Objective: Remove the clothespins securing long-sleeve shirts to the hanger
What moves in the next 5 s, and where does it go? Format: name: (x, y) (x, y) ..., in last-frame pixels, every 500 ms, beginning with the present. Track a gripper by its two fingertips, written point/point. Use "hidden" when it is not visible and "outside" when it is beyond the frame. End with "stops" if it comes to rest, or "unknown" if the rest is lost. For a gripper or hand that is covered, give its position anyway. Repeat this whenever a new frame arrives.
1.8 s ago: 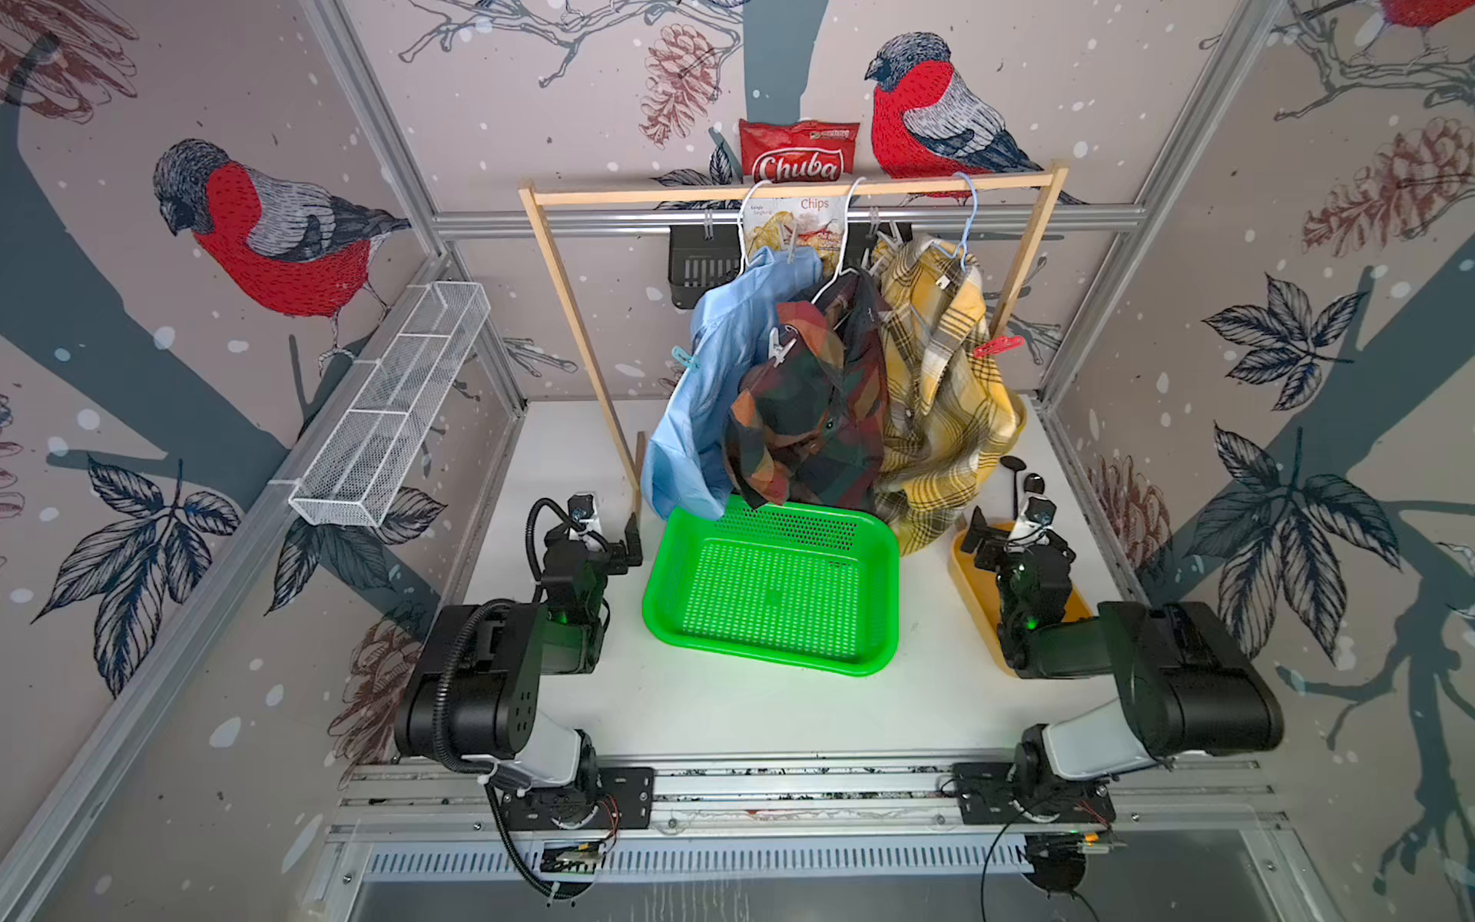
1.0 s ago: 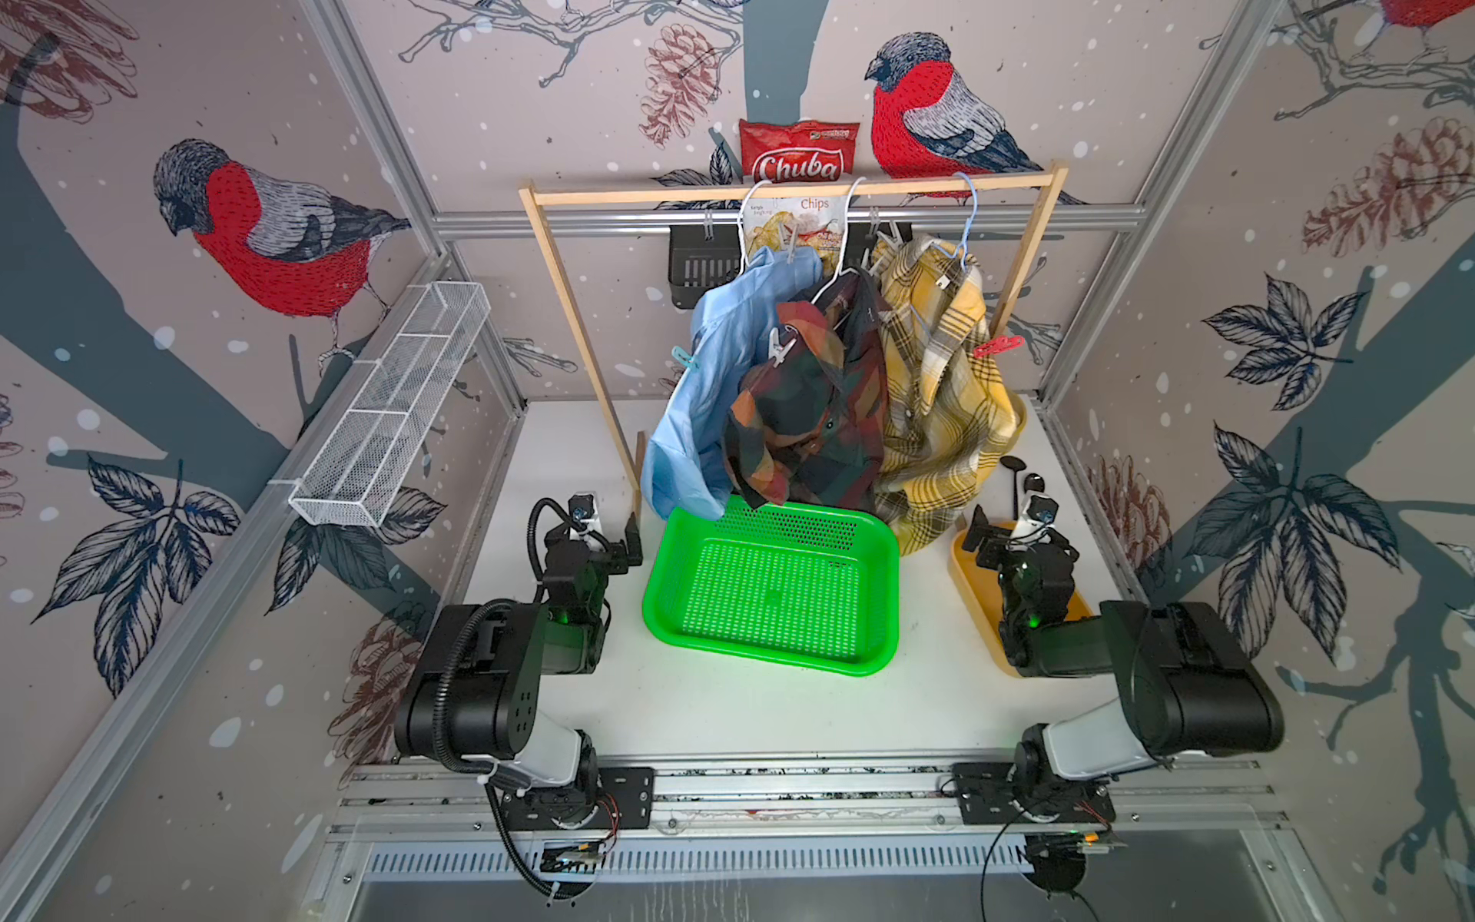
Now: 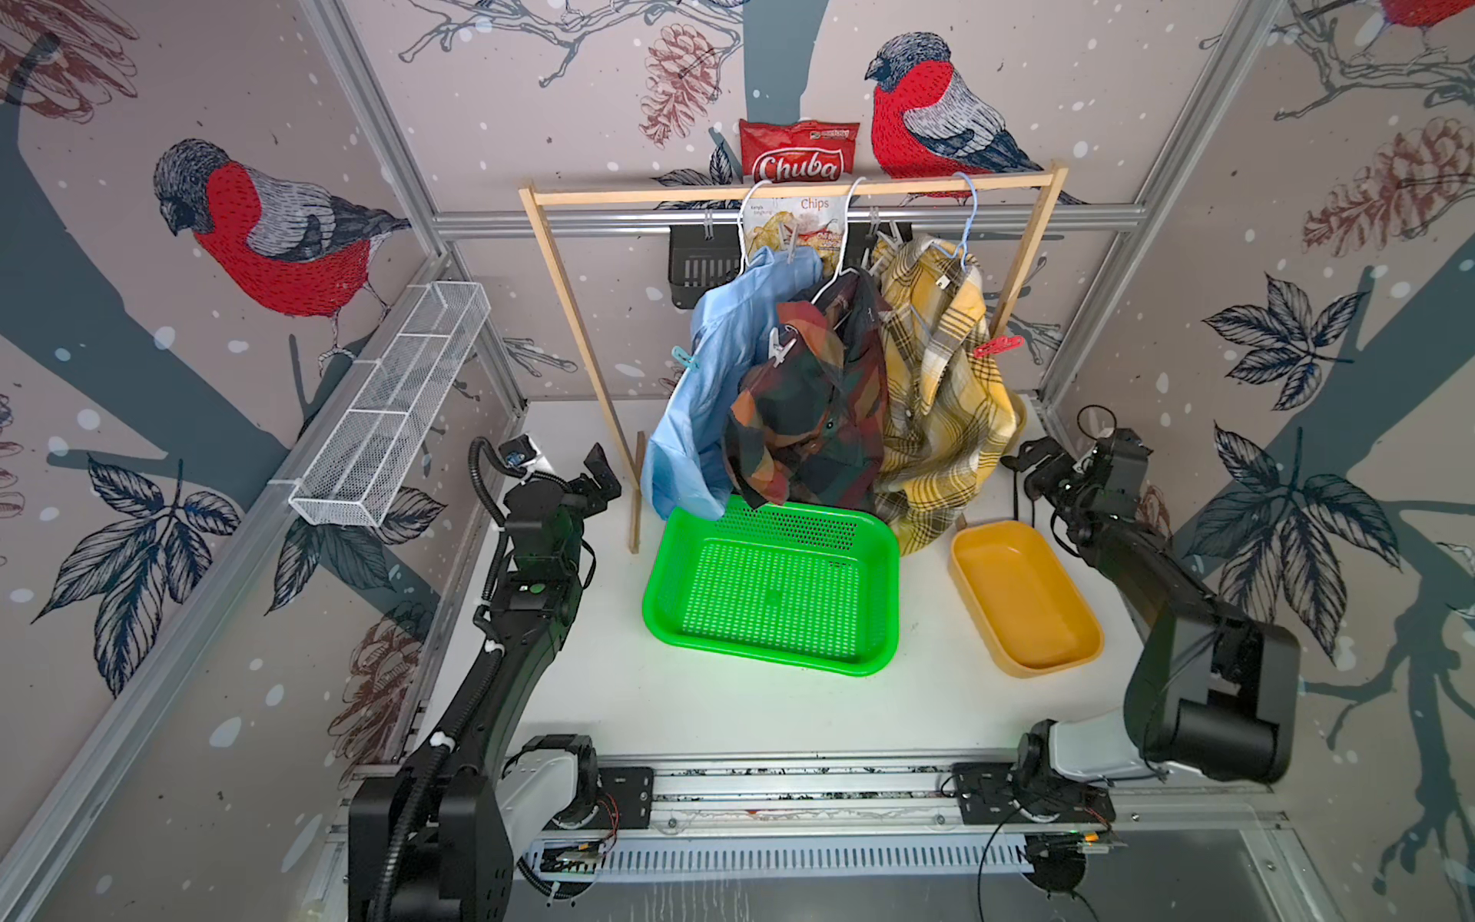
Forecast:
yellow plaid shirt: (943, 392) (943, 392) (943, 392) (938, 392) (933, 392) (948, 384) (962, 376) (996, 384) (1036, 407) (1063, 421) (1079, 426)
light blue wire hanger: (950, 265) (950, 265) (950, 265) (950, 265) (945, 265) (974, 251) (1003, 236) (1056, 248) (1129, 270) (1179, 274) (1193, 251)
red clothespin: (996, 348) (996, 348) (996, 348) (993, 348) (986, 348) (1019, 334) (1052, 319) (1106, 338) (1182, 372) (1234, 384) (1260, 368)
grey clothespin: (894, 237) (894, 237) (894, 237) (894, 237) (894, 237) (913, 218) (933, 199) (972, 200) (1035, 208) (1075, 208) (1079, 184)
robot's left gripper: (541, 470)/(598, 447) (596, 479)/(653, 467) (641, 493)/(697, 495) (653, 495)/(707, 501) (652, 496)/(705, 502) (658, 498)/(709, 505) (700, 510)/(749, 526) (762, 537)/(809, 568) (825, 573)/(870, 616) (853, 573)/(901, 619) (908, 627)/(952, 692)
robot's right gripper: (1021, 446)/(1057, 483) (1013, 408)/(1048, 436) (1023, 429)/(1066, 439) (982, 401)/(1023, 408) (963, 391)/(983, 393) (988, 383)/(991, 384) (1022, 349)/(1025, 349) (1086, 385)/(1089, 385) (1147, 426)/(1151, 427) (1183, 433)/(1186, 434) (1211, 414)/(1214, 414)

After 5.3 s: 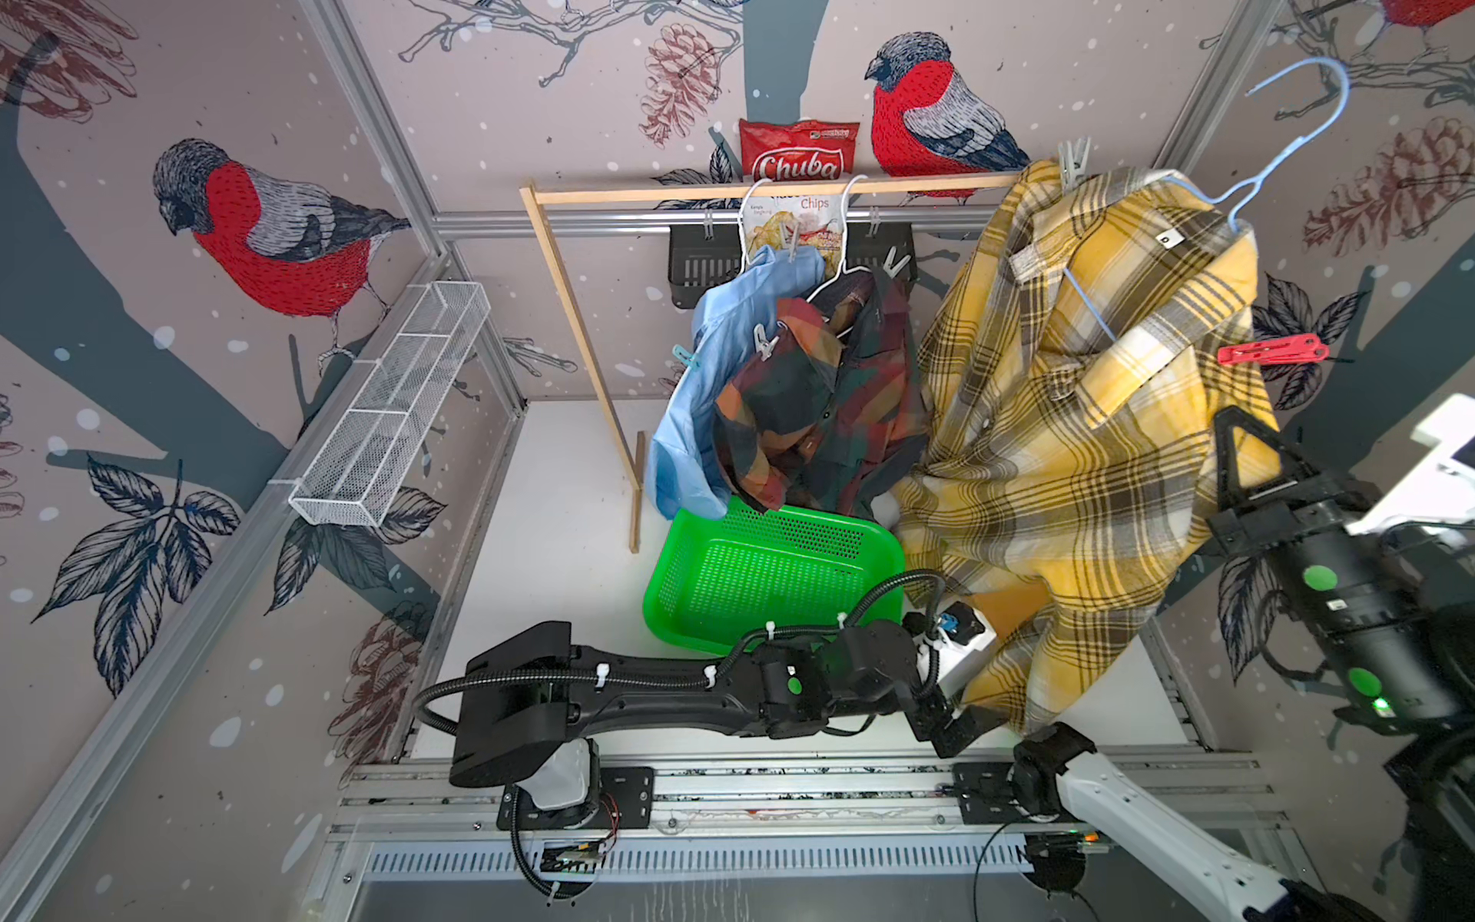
yellow plaid shirt: (1085, 429) (1081, 422) (1099, 375) (1118, 328) (1097, 311) (978, 375) (850, 462) (788, 532) (787, 555) (809, 548) (816, 545)
light blue wire hanger: (1194, 230) (1171, 226) (1190, 219) (1210, 212) (1198, 217) (1057, 271) (886, 366) (801, 449) (785, 474) (804, 467) (815, 461)
red clothespin: (1272, 350) (1251, 348) (1314, 360) (1377, 373) (1394, 389) (1239, 410) (1020, 450) (894, 505) (862, 517) (875, 502) (884, 502)
grey clothespin: (1074, 161) (1049, 159) (1039, 114) (1029, 69) (985, 56) (860, 157) (761, 311) (719, 432) (720, 473) (744, 461) (753, 451)
green plastic basket: (774, 590) (774, 590) (774, 590) (774, 590) (774, 590) (774, 590) (774, 590) (774, 593) (792, 600) (816, 606) (818, 606)
robot's left gripper: (967, 644)/(1011, 716) (1014, 607)/(1071, 675) (931, 505)/(1000, 535) (895, 425)/(969, 442) (827, 408)/(904, 419) (776, 470)/(850, 480) (728, 538)/(791, 542) (722, 580)/(780, 586) (738, 595)/(794, 607) (798, 595)/(856, 614) (777, 583)/(835, 604)
robot's right gripper: (1220, 406)/(1223, 406) (1200, 404)/(1203, 405) (1231, 432)/(1234, 432) (1275, 452)/(1277, 450) (1329, 459)/(1328, 455) (1181, 478)/(1180, 474) (987, 500)/(988, 499) (882, 560)/(883, 558) (865, 549)/(867, 548) (877, 536)/(878, 535) (890, 538)/(892, 537)

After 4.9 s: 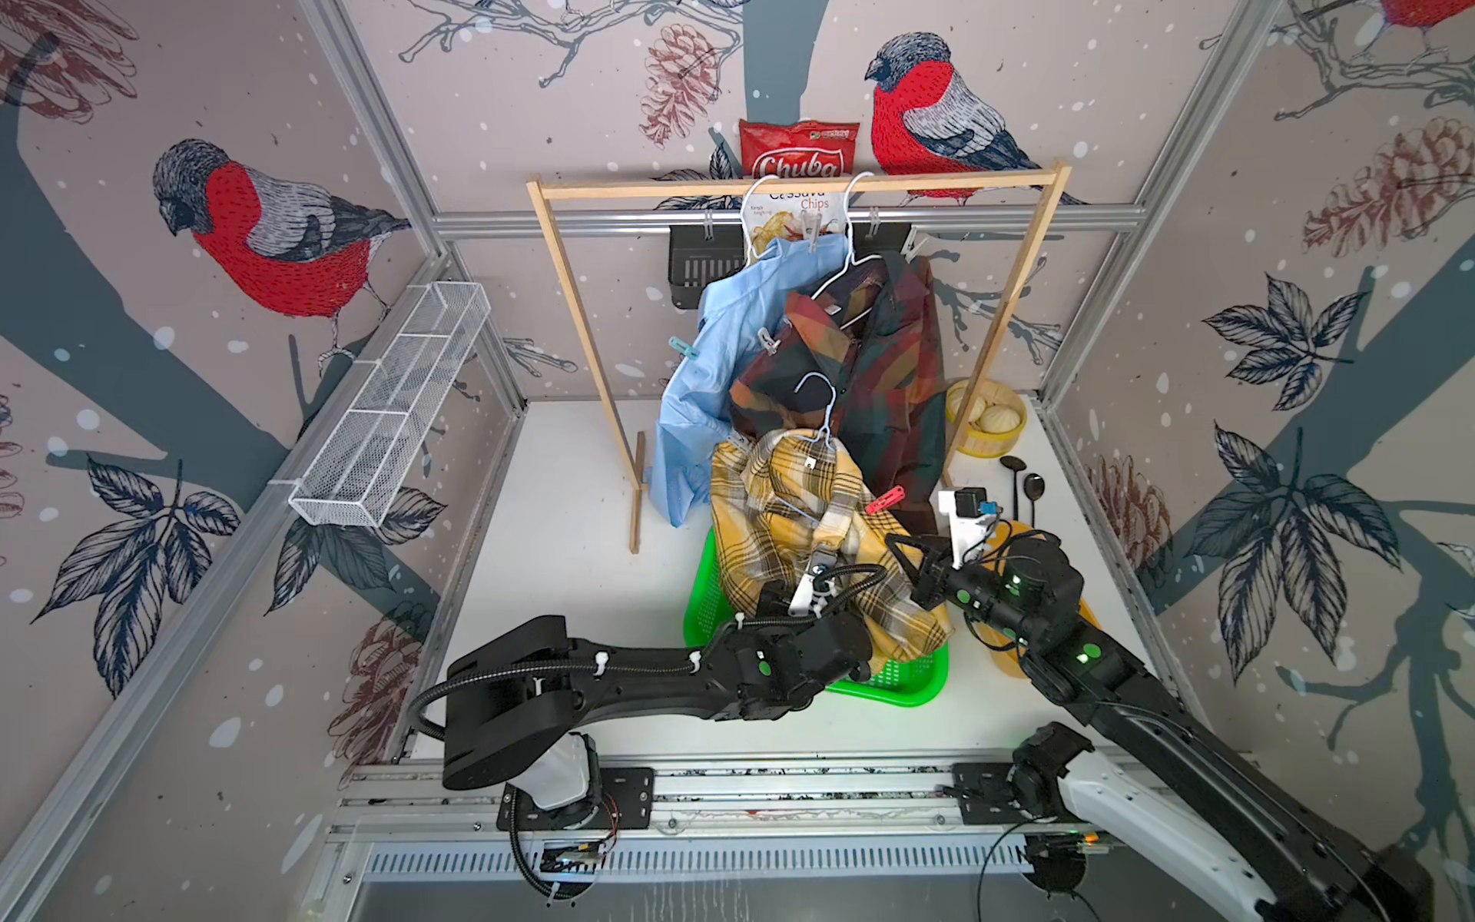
yellow plaid shirt: (816, 544) (816, 551) (821, 560) (817, 560) (816, 560) (812, 565) (810, 579) stops
light blue wire hanger: (814, 461) (818, 461) (807, 468) (805, 466) (804, 466) (796, 470) (783, 488) stops
red clothespin: (883, 502) (890, 502) (873, 509) (875, 511) (876, 512) (868, 508) (853, 519) (846, 531) (846, 532) (846, 533) (890, 525)
robot's left gripper: (785, 581)/(845, 601) (754, 567)/(816, 591) (779, 432)/(822, 441) (795, 416)/(822, 421) (819, 411)/(824, 412) (807, 407)/(811, 408) (775, 435)/(779, 436) (775, 444)/(779, 445) stops
robot's right gripper: (888, 537)/(890, 536) (893, 537)/(895, 536) (877, 545)/(879, 544) (879, 547)/(881, 546) (878, 548)/(880, 547) (865, 555)/(895, 538) (882, 521)/(919, 503) (843, 525)/(871, 510) (841, 521)/(854, 513) (841, 518)/(849, 513) (855, 506)/(860, 503)

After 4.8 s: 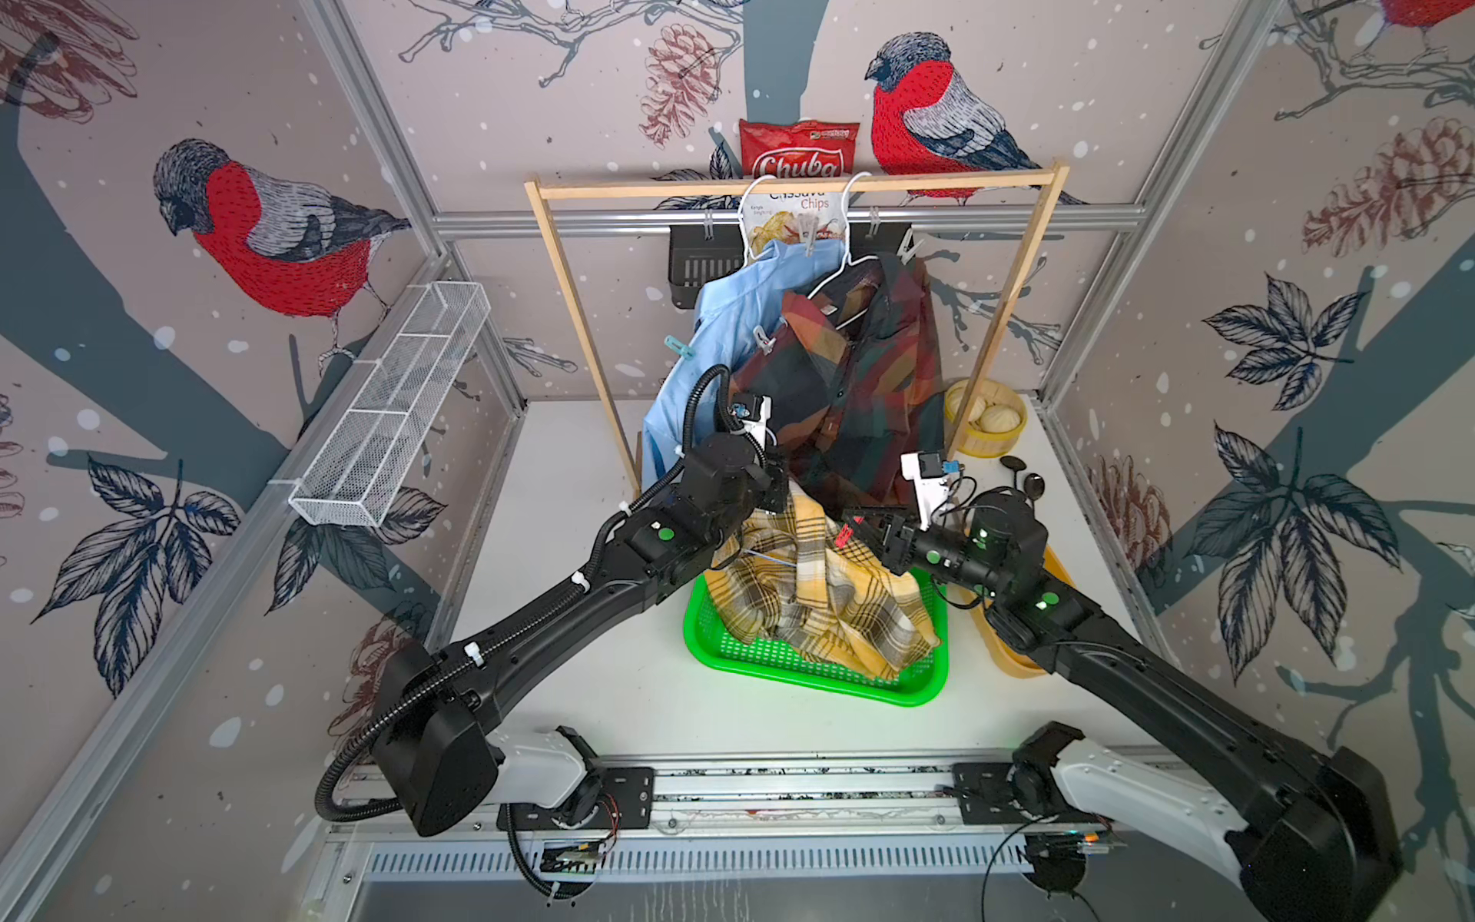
yellow plaid shirt: (811, 583) (811, 583) (811, 583) (813, 586) (819, 586) (829, 585) (838, 589) (839, 594) stops
light blue wire hanger: (779, 498) (779, 498) (779, 498) (782, 502) (801, 507) (830, 510) (852, 520) (855, 529) (855, 536) (854, 539) (849, 523)
red clothespin: (846, 535) (956, 510) (1017, 544) hidden (1026, 579) stops
robot's left gripper: (777, 448)/(780, 448) (775, 451)/(778, 452) (778, 454)/(781, 455) (780, 457)/(784, 457) (802, 450)/(805, 451) (833, 453)/(836, 454) (871, 460)/(874, 461) (870, 470)/(873, 470) (877, 480)/(879, 481) (878, 486)/(881, 487) (867, 483)/(889, 490)
robot's right gripper: (844, 513)/(850, 511) (929, 474)/(935, 475) (1050, 538)/(1058, 549) (1008, 492)/(1037, 521) (808, 539)/(849, 520) (851, 516)/(898, 509) (875, 514)/(929, 512) (852, 515)/(898, 508) (860, 504)/(898, 500) (862, 508)/(876, 505) (863, 511)/(871, 509)

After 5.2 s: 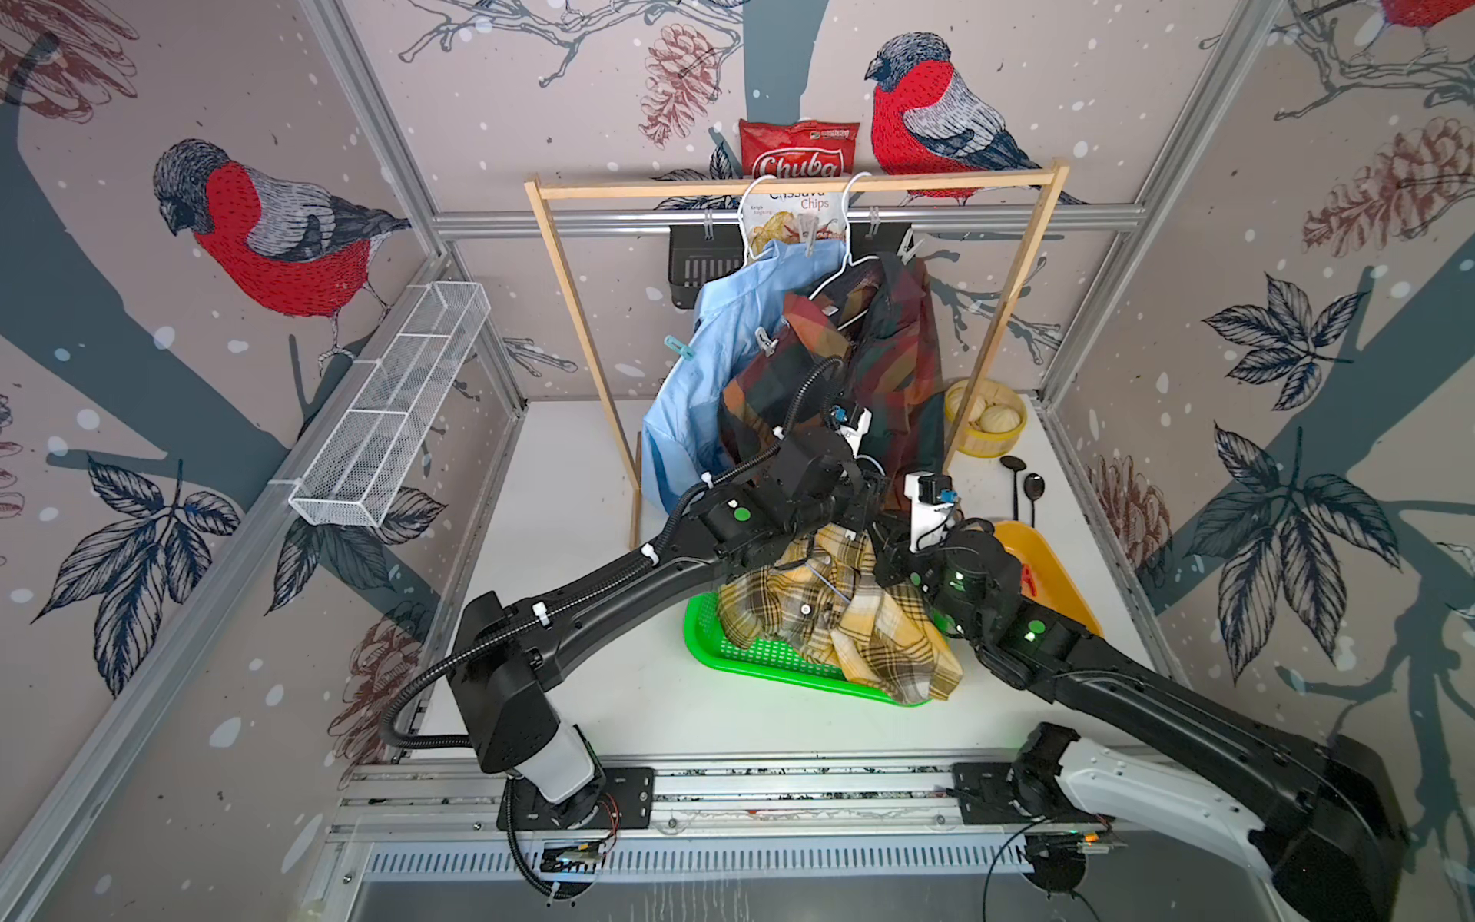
light blue wire hanger: (846, 512) (839, 514) (829, 527) (816, 537) (807, 544) (804, 546) (801, 546) (800, 546) (807, 544) (848, 544) (846, 558)
grey clothespin: hidden hidden (790, 514) (786, 514) (779, 514) (777, 514) (774, 514) (772, 514) (772, 509) (758, 505) (758, 507)
robot's left gripper: (850, 469)/(885, 481) (757, 479)/(793, 486) (749, 490)/(778, 479) (764, 510)/(786, 490) (758, 517)/(777, 498) (758, 521)/(774, 502) (756, 515)/(765, 501) (760, 510)/(763, 505) (750, 503)/(753, 501) (733, 494)/(735, 492) (739, 500)/(741, 499)
robot's right gripper: (865, 514)/(871, 513) (867, 516)/(869, 515) (862, 533)/(864, 532) (837, 548)/(839, 546) (823, 556)/(825, 554) (819, 560)/(821, 558) (814, 561)/(817, 560) (811, 563)/(814, 561) (828, 555)/(831, 553) (874, 552)/(886, 550) (868, 539)/(907, 532)

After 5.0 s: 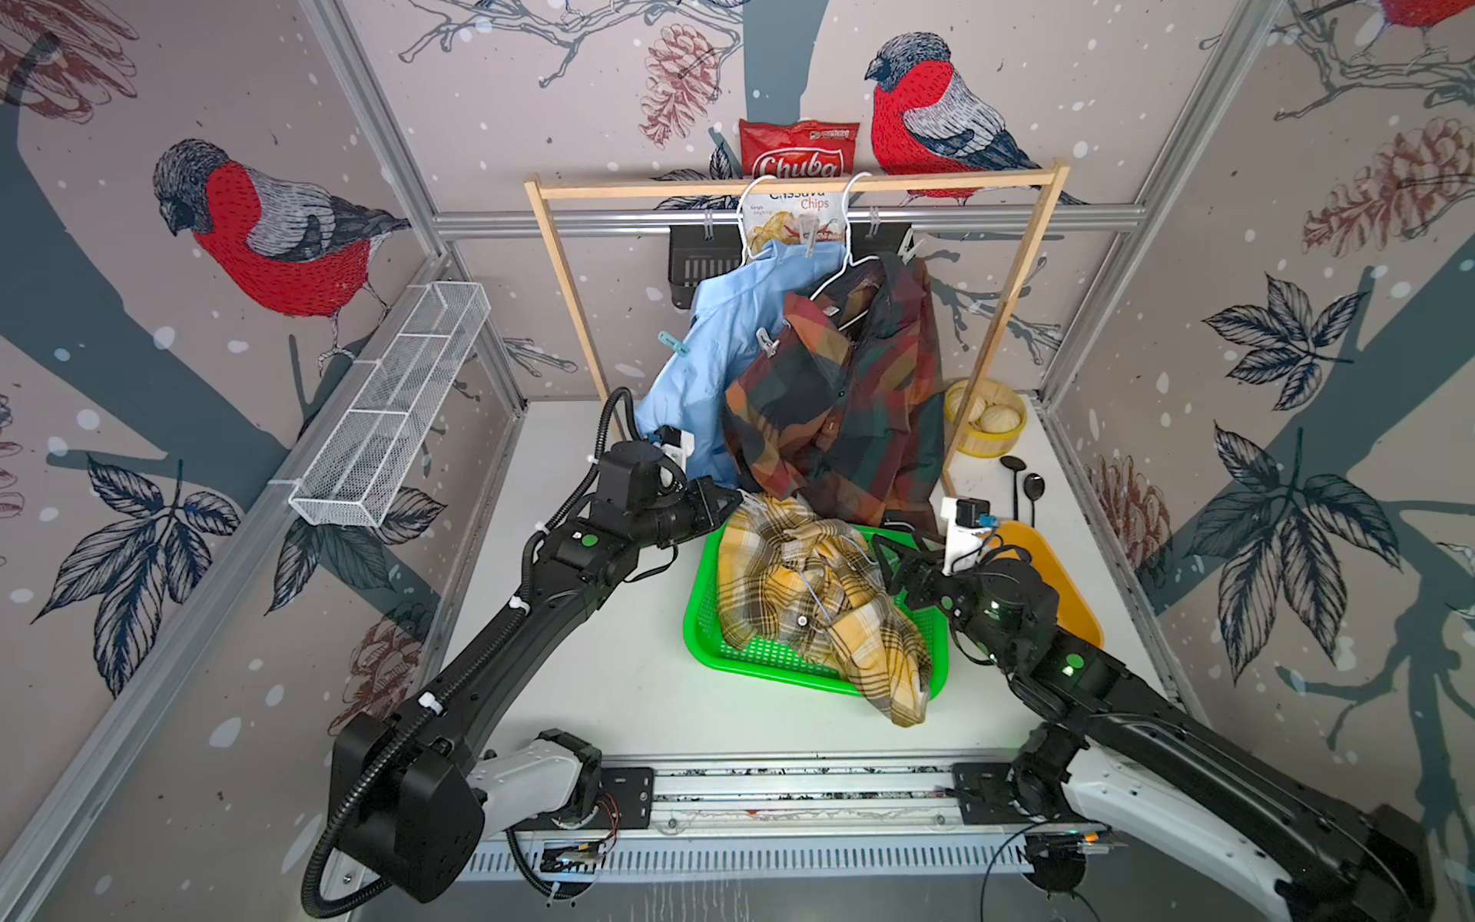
grey clothespin: (758, 507) (781, 519) (785, 522) (786, 525) (786, 529) (796, 538) (814, 532) hidden hidden hidden hidden
robot's left gripper: (739, 500)/(741, 499) (769, 513)/(771, 513) (775, 522)/(778, 522) (775, 526)/(777, 525) (778, 529)/(780, 529) (786, 534)/(788, 534) (780, 532)/(797, 531) (755, 520)/(786, 522) (748, 539)/(780, 542) stops
robot's right gripper: (869, 539)/(908, 532) (777, 554)/(818, 527) (771, 539)/(802, 518) (786, 537)/(821, 513) (769, 545)/(788, 528) (784, 551)/(791, 546) (805, 542)/(811, 538) (934, 498)/(942, 499) (1038, 570)/(1049, 584) (963, 511)/(995, 534) (887, 520)/(905, 529)

